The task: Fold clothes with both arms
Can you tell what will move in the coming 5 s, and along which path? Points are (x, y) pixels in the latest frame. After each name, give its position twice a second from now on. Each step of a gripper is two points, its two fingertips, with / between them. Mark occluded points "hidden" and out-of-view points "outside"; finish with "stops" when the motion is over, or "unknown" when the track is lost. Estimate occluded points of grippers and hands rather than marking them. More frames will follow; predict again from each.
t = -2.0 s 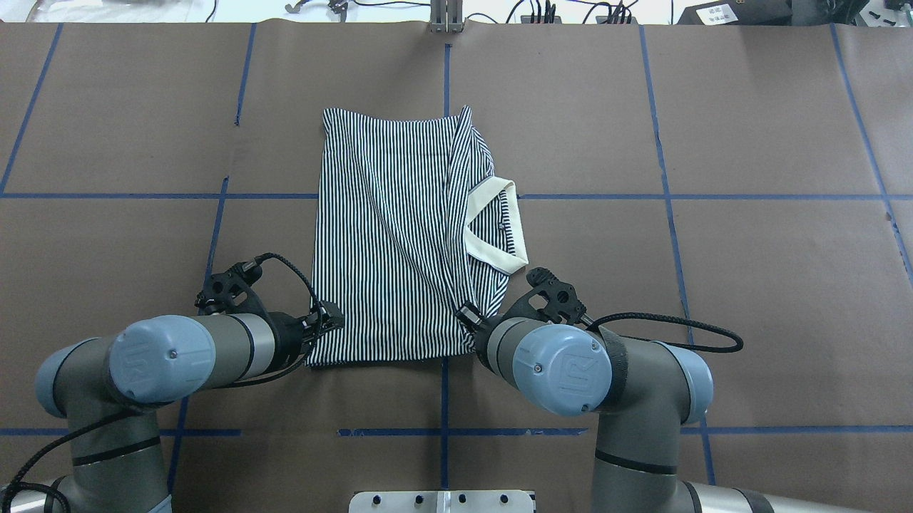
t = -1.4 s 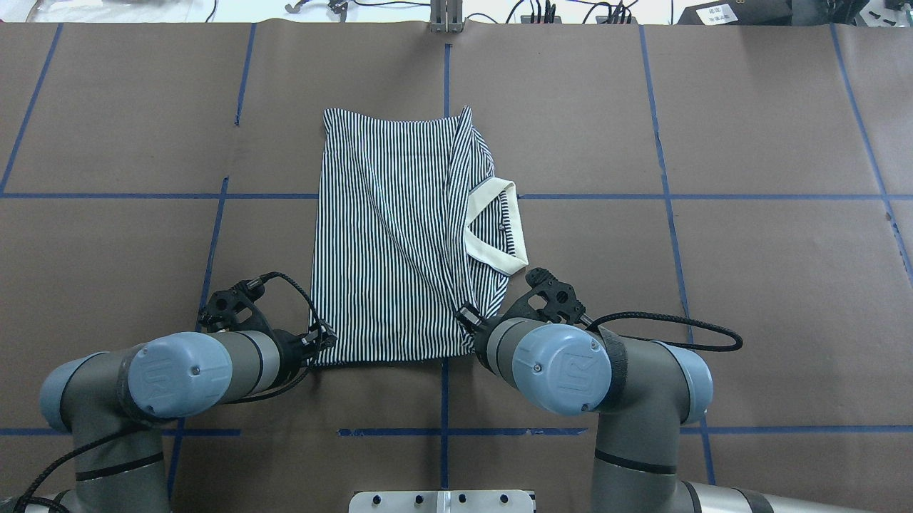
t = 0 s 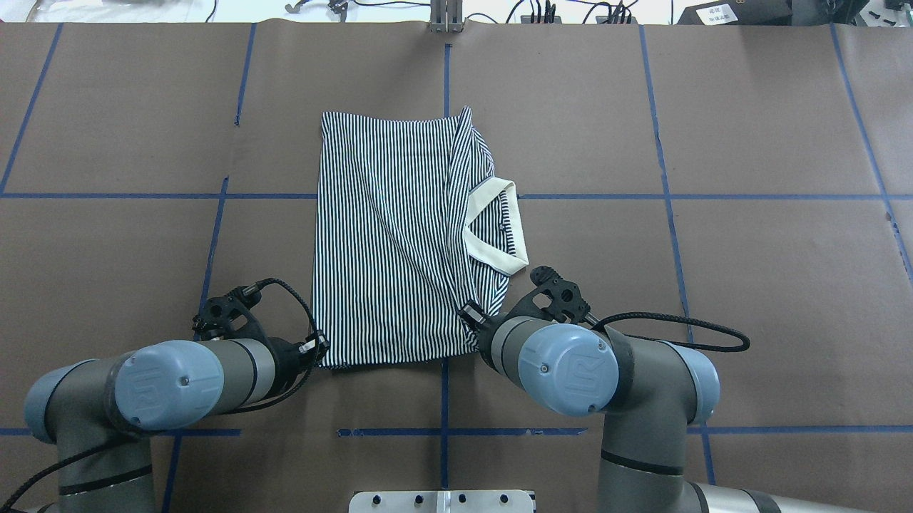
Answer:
striped shirt with white collar: (408, 241) (419, 294) (419, 269) (415, 252) (412, 241) stops
robot's left gripper: (318, 359)/(319, 359) (323, 407)/(324, 406) (319, 325)/(320, 324) (314, 241)/(315, 240) (305, 170)/(311, 167) (302, 140)/(320, 132) (347, 195)/(347, 195) (365, 235)/(366, 235) (363, 206)/(363, 206) (317, 123)/(317, 123) (226, 73)/(226, 73)
robot's right gripper: (480, 332)/(481, 333) (512, 364)/(513, 365) (493, 276)/(495, 277) (456, 193)/(458, 195) (448, 133)/(461, 147) (447, 81)/(482, 119) (472, 75)/(510, 111) (477, 78)/(515, 114) (480, 81)/(518, 117) (485, 86)/(523, 122) (563, 74)/(606, 103)

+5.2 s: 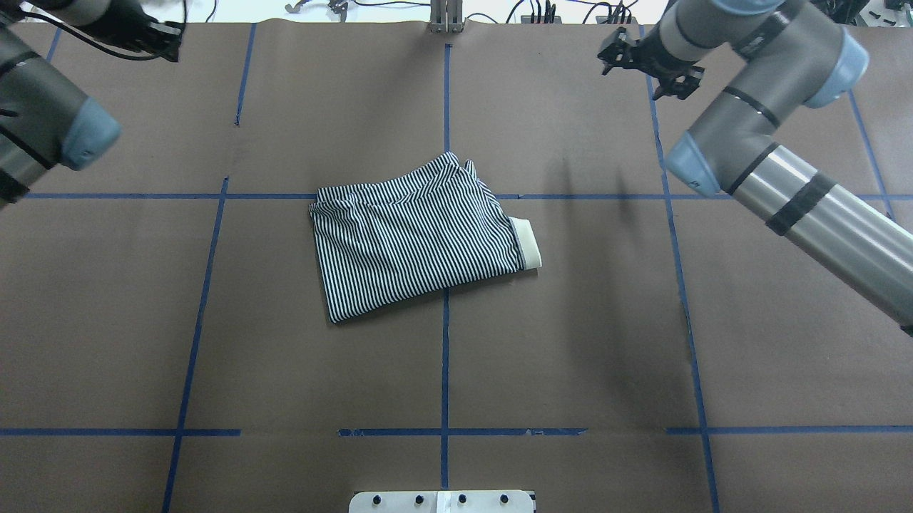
robot's left gripper: (170, 55)/(171, 55) outside outside outside outside outside outside outside outside stops
robot's right gripper: (611, 73)/(657, 95) (762, 97)/(812, 102) outside outside outside outside outside outside outside outside outside

